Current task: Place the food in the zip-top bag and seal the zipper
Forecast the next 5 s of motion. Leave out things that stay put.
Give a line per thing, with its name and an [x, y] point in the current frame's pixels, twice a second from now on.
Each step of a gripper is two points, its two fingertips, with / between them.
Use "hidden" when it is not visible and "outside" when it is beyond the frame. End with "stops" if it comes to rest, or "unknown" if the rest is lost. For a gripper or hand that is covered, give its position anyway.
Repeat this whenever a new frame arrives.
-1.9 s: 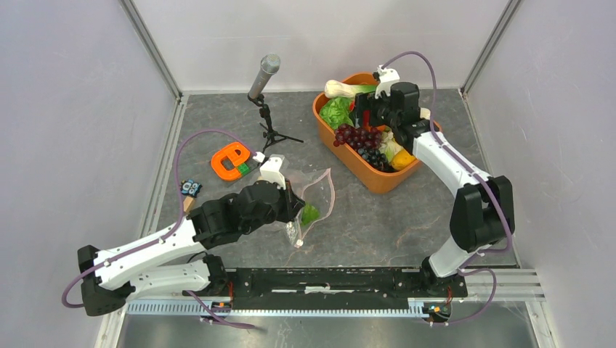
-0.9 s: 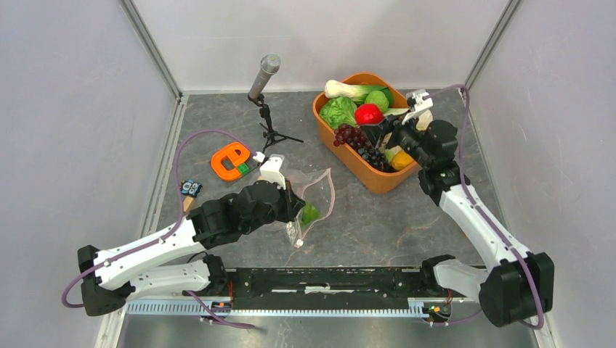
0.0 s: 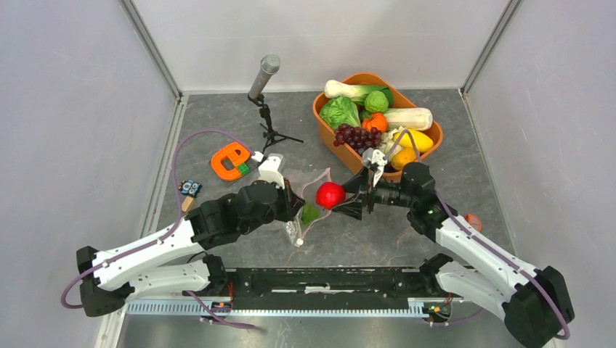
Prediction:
clear zip-top bag: [307, 204] [308, 205] [296, 198] [279, 195] [274, 195] [289, 195] [297, 197] [302, 200] [306, 203] stops
red tomato: [330, 195] [318, 197] [300, 196] [289, 195] hidden [284, 192] [290, 192] stops
robot's left gripper: [303, 201]/[303, 201] [309, 201]/[309, 201] [296, 193]/[296, 193] [250, 185]/[250, 185] [272, 182]/[272, 182] [270, 192]/[270, 192] [284, 195]/[284, 195] [287, 195]/[287, 195] [293, 197]/[293, 197] stops
robot's right gripper: [332, 207]/[337, 190] [315, 208]/[323, 191] [310, 205]/[321, 180] [331, 184]/[349, 159] [352, 135]/[381, 124] [359, 145]/[384, 136] [364, 154]/[382, 148] [376, 147]/[378, 147] [371, 145]/[392, 139] [375, 161]/[391, 156] [384, 151]/[387, 151]

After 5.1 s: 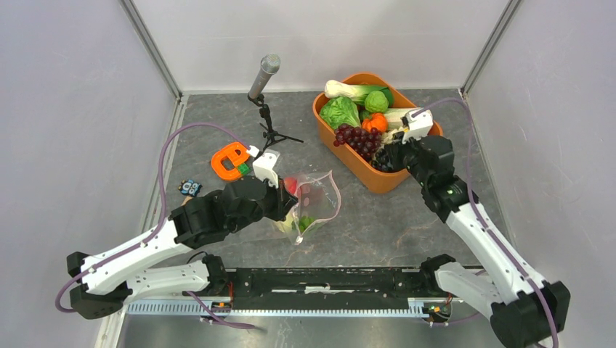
clear zip-top bag: [307, 205] [307, 205] [307, 205] [296, 205] [263, 208] [251, 208] [260, 207] [276, 193] [281, 193] [295, 193] [294, 199]
red tomato: [294, 189] [294, 189] [294, 189] [283, 190] [251, 198] [239, 198] [249, 198] [270, 184] [287, 187] [300, 187] [303, 187]
black grape bunch: [385, 159] [381, 149] [352, 165] [321, 190] [277, 207] [262, 210] [270, 210] [278, 198] [280, 203] [293, 198] [293, 203]
robot's left gripper: [296, 198]/[296, 198] [297, 199]/[297, 199] [298, 197]/[298, 197] [295, 194]/[295, 194] [252, 183]/[252, 183] [243, 186]/[243, 186] [250, 188]/[250, 188] [254, 186]/[254, 186] [257, 187]/[257, 187] [281, 192]/[281, 192] [274, 191]/[274, 191]
robot's right gripper: [387, 145]/[389, 144] [389, 132]/[391, 131] [361, 143]/[362, 142] [317, 176]/[318, 174] [303, 191]/[309, 168] [296, 191]/[308, 172] [288, 197]/[295, 190] [297, 165]/[297, 165] [294, 164]/[294, 164] [302, 175]/[308, 169] [335, 140]/[358, 126]

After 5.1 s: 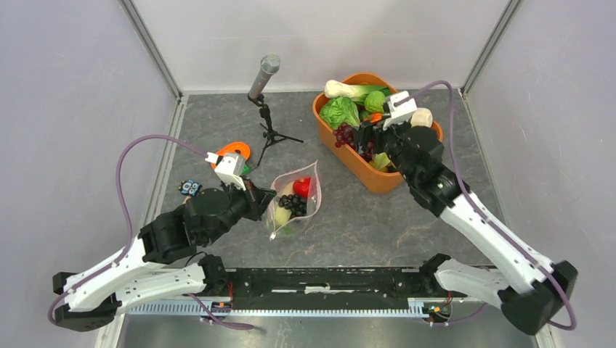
red grape bunch: [358, 139] [358, 141] [360, 141] [365, 137] [356, 144] [326, 174] [312, 179] [305, 179] [300, 182] [297, 187] [294, 201]
robot's left gripper: [275, 191]/[275, 191] [279, 191]/[279, 191] [278, 191]/[278, 191] [279, 191]/[279, 191] [286, 192]/[286, 192] [291, 191]/[291, 191] [292, 189]/[292, 189] [291, 188]/[291, 188] [284, 186]/[284, 186] [279, 185]/[279, 185] [274, 184]/[274, 184]
robot's right gripper: [352, 127]/[379, 117] [340, 139]/[362, 124] [341, 129]/[345, 126] [357, 119]/[360, 118] [350, 120]/[352, 117] [313, 161]/[314, 157] [298, 167]/[299, 163] [298, 167]/[298, 163] [285, 169]/[286, 165] [290, 182]/[292, 169] [298, 196]/[297, 186]

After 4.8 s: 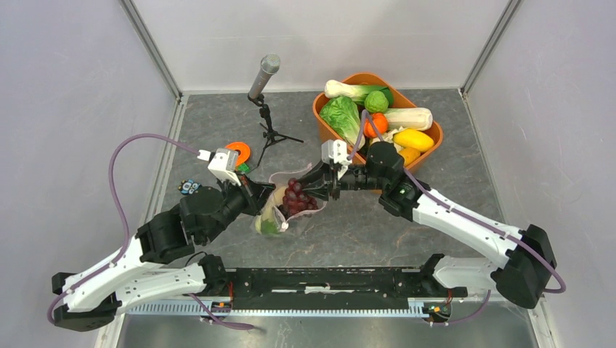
red grape bunch: [297, 197] [285, 208] [286, 209] [291, 213] [293, 214] stops
small orange pumpkin: [374, 125] [374, 125] [374, 125] [374, 125] [374, 126] [374, 126] [376, 125] [376, 130] [337, 163] [315, 201] [311, 208]
round green vegetable: [376, 101] [376, 101] [376, 101] [376, 101] [376, 101] [377, 100] [368, 109] stops
robot's left gripper: [274, 184]/[274, 184] [275, 185]/[275, 185] [277, 184]/[277, 184] [284, 188]/[284, 188] [285, 189]/[285, 189] [286, 190]/[286, 190] stops
robot's right gripper: [295, 190]/[296, 182] [292, 185]/[295, 169] [330, 150]/[348, 134] [355, 136]/[377, 129] [368, 124]/[391, 124] [368, 122]/[386, 126] [374, 126]/[388, 130] [376, 130]/[391, 129] [339, 175]/[345, 159] [320, 209]/[323, 191] [314, 204]/[320, 183]

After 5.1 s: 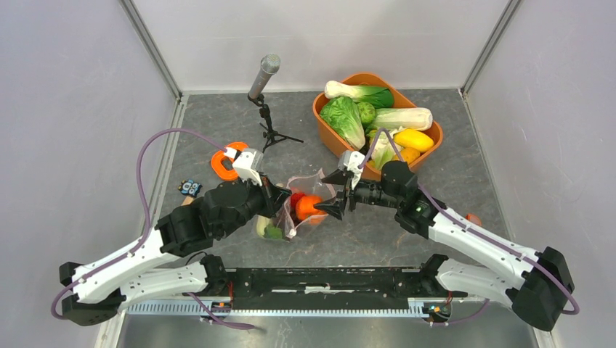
yellow-orange mango: [405, 158] [405, 158] hidden hidden hidden hidden [377, 150] [348, 167] [316, 197] [302, 203] [296, 203]
robot's right gripper: [314, 205]/[321, 181] [325, 189]/[338, 164] [382, 141]/[412, 135] [393, 155]/[422, 149] [390, 157]/[414, 151] [376, 154]/[399, 147] [375, 147]/[397, 139] [342, 174]/[353, 154] [312, 205]/[318, 182] [294, 207]/[303, 185] [289, 205]/[302, 178]

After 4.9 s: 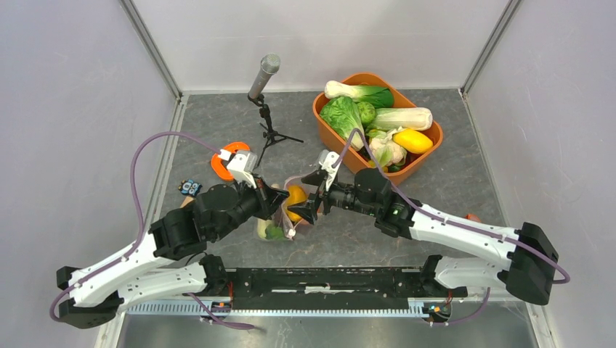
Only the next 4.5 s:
small orange pumpkin: [299, 209] [302, 201] [303, 200] [303, 198] stops
yellow-orange mango: [296, 203] [294, 205] [293, 206] [294, 207] [295, 209] [295, 211] [290, 211] stops
robot's left gripper: [288, 192]/[288, 192] [283, 189]/[283, 189] [282, 189]/[282, 189] [265, 185]/[265, 185] [266, 185]/[266, 185] [283, 191]/[283, 191] [279, 190]/[279, 190] stops
robot's right gripper: [288, 206]/[300, 180] [305, 188]/[322, 167] [318, 186]/[320, 184] [311, 166]/[311, 166] [302, 167]/[302, 167] [316, 169]/[327, 159] [359, 125]/[383, 117] [368, 109]/[389, 110] [359, 107]/[377, 111] [361, 112]/[372, 114]

